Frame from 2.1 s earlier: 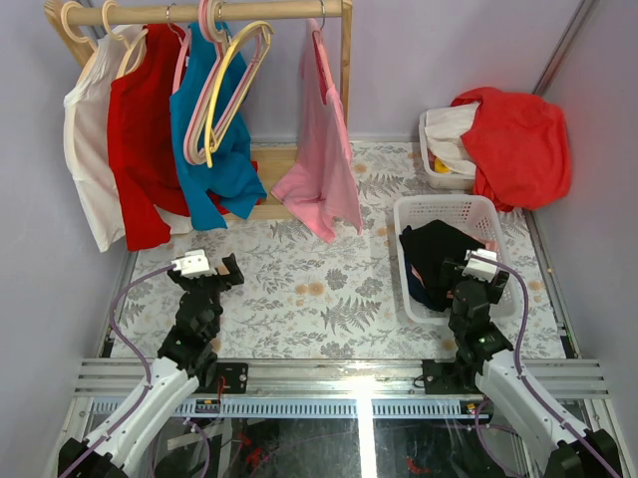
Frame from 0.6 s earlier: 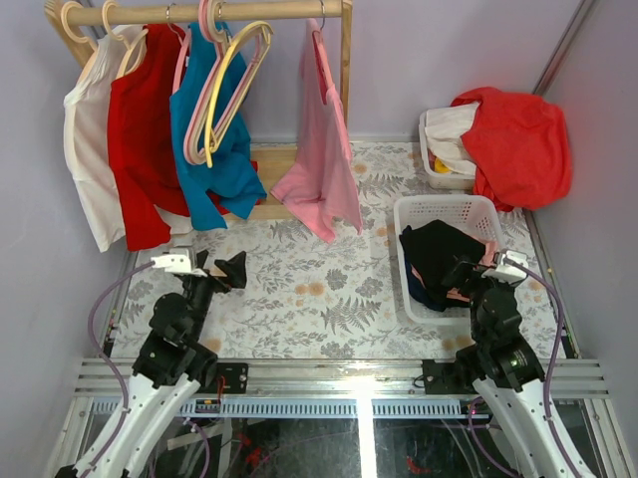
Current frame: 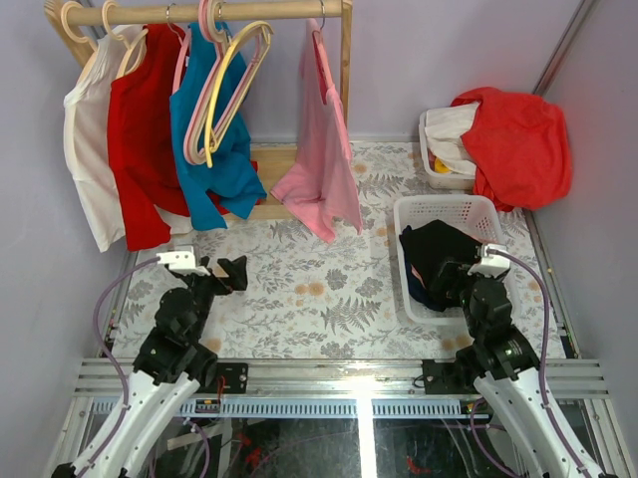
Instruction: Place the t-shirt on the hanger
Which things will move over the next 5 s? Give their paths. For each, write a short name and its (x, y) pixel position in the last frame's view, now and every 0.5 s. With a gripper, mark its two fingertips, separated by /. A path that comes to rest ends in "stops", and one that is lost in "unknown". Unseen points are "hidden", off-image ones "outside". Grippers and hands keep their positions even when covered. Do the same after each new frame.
robot's left gripper: (210, 253)/(243, 253) (212, 255)/(246, 253) (211, 246)/(243, 240) (213, 241)/(241, 236) (213, 245)/(239, 236) (219, 239)/(245, 230) (240, 244)/(267, 237) (242, 246)/(268, 241) (243, 246)/(269, 241) (243, 247)/(269, 241) (251, 251)/(276, 248)
robot's right gripper: (436, 263)/(472, 268) (428, 263)/(462, 265) (408, 250)/(440, 249) (401, 256)/(430, 251) (413, 253)/(443, 252) (417, 222)/(449, 227) (426, 242)/(456, 252) (441, 249)/(461, 258) (441, 254)/(459, 263) (448, 261)/(448, 261) (448, 238)/(448, 238)

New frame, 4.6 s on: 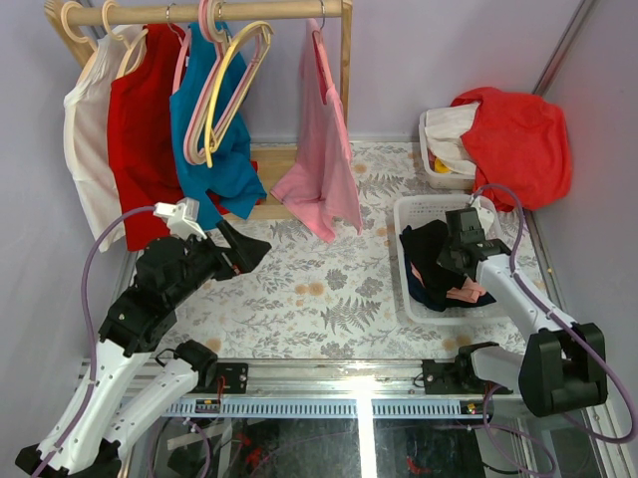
black t-shirt: (439, 256) (435, 258) (432, 260) (428, 263) (425, 265) (422, 267) (418, 270) (415, 272) (411, 274) (408, 276) (404, 279)
robot's left gripper: (243, 247)/(269, 242) (252, 251)/(277, 248) (271, 251)/(297, 252) (323, 276)/(352, 289) (344, 262)/(378, 275) (362, 251)/(389, 260) (370, 247)/(372, 248) (365, 259)/(367, 259) (340, 254)/(342, 255) (335, 256)/(337, 256) (327, 265)/(329, 265)
robot's right gripper: (448, 260)/(448, 260) (447, 234)/(447, 234) (440, 206)/(440, 206) (427, 206)/(427, 206) (426, 216)/(426, 216) (426, 224)/(426, 224) (429, 234)/(429, 234) (425, 246)/(432, 247) (412, 258)/(431, 264) (405, 271)/(426, 281) (412, 269)/(420, 274)

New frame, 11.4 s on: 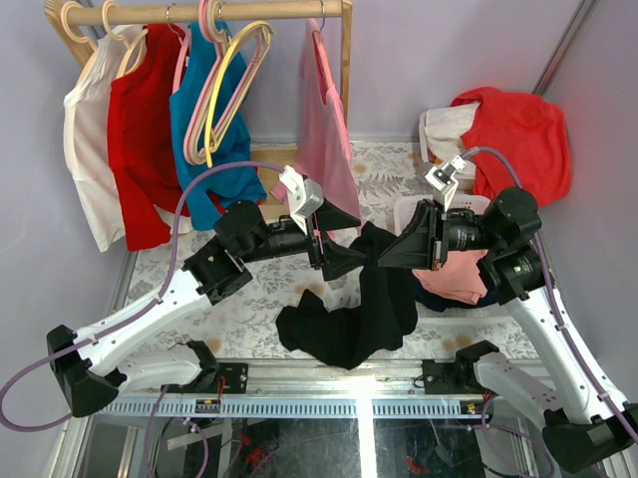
black t-shirt: (361, 308) (360, 307) (357, 305) (349, 305) (339, 307) (343, 306) (347, 305) (351, 304) (355, 303) (359, 302) (363, 301)
robot's left gripper: (361, 222)/(370, 254) (364, 246)/(365, 250) (353, 247)/(353, 247) (344, 254)/(344, 254) (339, 259)/(339, 259) (340, 262)/(340, 262) (341, 265)/(341, 265) (340, 266)/(340, 266) (337, 257)/(337, 257) (301, 229)/(301, 229) (300, 173)/(300, 173)
robot's right gripper: (377, 262)/(377, 262) (375, 254)/(375, 254) (376, 252)/(375, 250) (379, 253)/(387, 242) (368, 248)/(380, 233) (366, 252)/(367, 227) (366, 255)/(361, 231) (364, 252)/(360, 230) (367, 251)/(367, 249) (379, 224)/(379, 222) (385, 197)/(386, 196)

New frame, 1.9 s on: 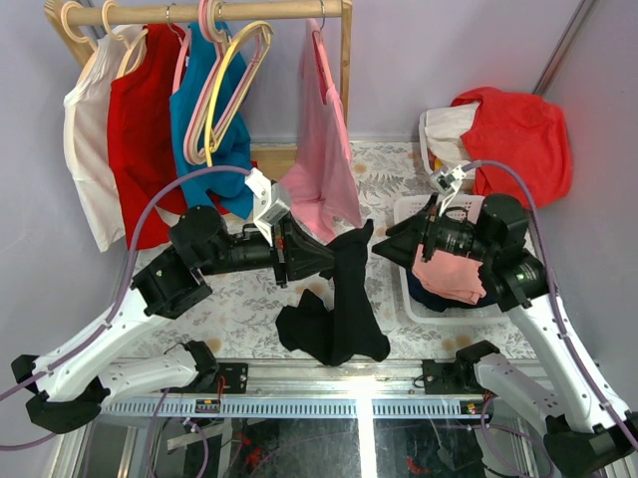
black t-shirt: (338, 308) (342, 307) (346, 305) (350, 304) (354, 303) (358, 302) (362, 301) (366, 300) (370, 299) (374, 298) (378, 296)
robot's left gripper: (340, 259)/(340, 259) (339, 260)/(339, 260) (340, 264)/(340, 264) (341, 266)/(341, 266) (340, 261)/(340, 261) (309, 237)/(309, 237) (295, 182)/(295, 182) (314, 195)/(324, 200) (322, 231)/(335, 239) (383, 270)/(398, 285) (414, 257)/(434, 273)
robot's right gripper: (373, 248)/(386, 232) (365, 250)/(368, 228) (366, 255)/(362, 231) (364, 255)/(360, 228) (364, 248)/(364, 247) (379, 235)/(379, 234) (379, 199)/(380, 198) (426, 202)/(427, 201) (418, 205)/(419, 205) (419, 207)/(420, 207) (423, 215)/(424, 215)

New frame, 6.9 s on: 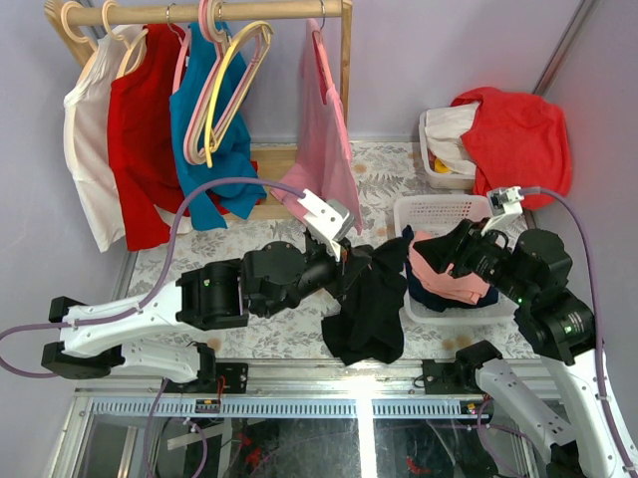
black t-shirt: (371, 304) (366, 298) (360, 292) (355, 286) (350, 280) (345, 274) (340, 268) (335, 262) (329, 256) (324, 250) (319, 244)
robot's left gripper: (369, 254)/(369, 254) (369, 260)/(369, 260) (370, 259)/(370, 259) (368, 256)/(368, 256) (330, 237)/(330, 237) (283, 190)/(283, 190) (269, 162)/(269, 162) (264, 170)/(264, 170) (261, 121)/(261, 121) (244, 177)/(244, 177) (246, 157)/(246, 157)
robot's right gripper: (414, 243)/(427, 242) (404, 260)/(422, 258) (392, 273)/(409, 268) (388, 268)/(390, 268) (398, 235)/(398, 235) (407, 195)/(407, 195) (417, 166)/(417, 166) (423, 176)/(423, 176) (434, 117)/(434, 117) (430, 176)/(430, 176) (390, 120)/(390, 120)

